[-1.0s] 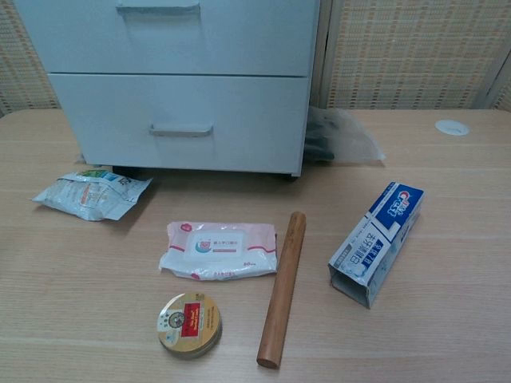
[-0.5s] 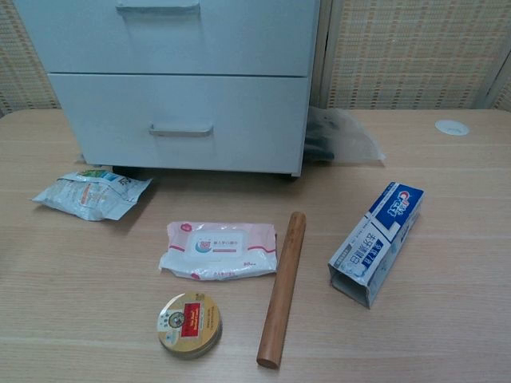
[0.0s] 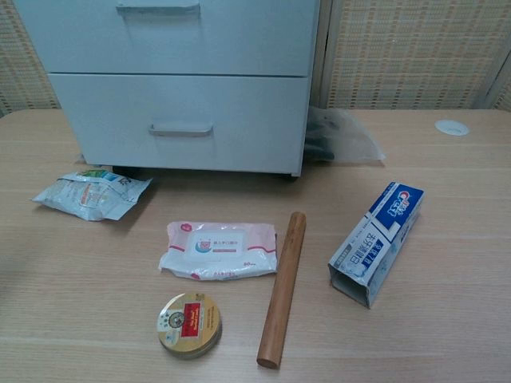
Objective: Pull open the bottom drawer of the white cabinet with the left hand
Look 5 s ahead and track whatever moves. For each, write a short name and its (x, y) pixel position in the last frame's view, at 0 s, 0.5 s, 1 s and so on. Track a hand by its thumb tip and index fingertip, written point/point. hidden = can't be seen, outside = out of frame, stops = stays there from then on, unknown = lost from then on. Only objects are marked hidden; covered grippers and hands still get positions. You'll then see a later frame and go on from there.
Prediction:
white drawer with handle: (186, 122) (186, 122) (186, 122) (186, 122) (186, 122) (186, 123) (183, 128) (179, 136) (175, 148) (171, 158) (170, 159)
left robot hand: outside (37, 117)/(80, 92) (102, 124)/(149, 109) (133, 136)/(174, 123) (142, 137)/(180, 126) (142, 140)/(178, 131) (136, 148)/(175, 138) (128, 159)/(171, 150) (122, 175)/(168, 168) (112, 188)/(163, 182) (105, 191)/(161, 184)

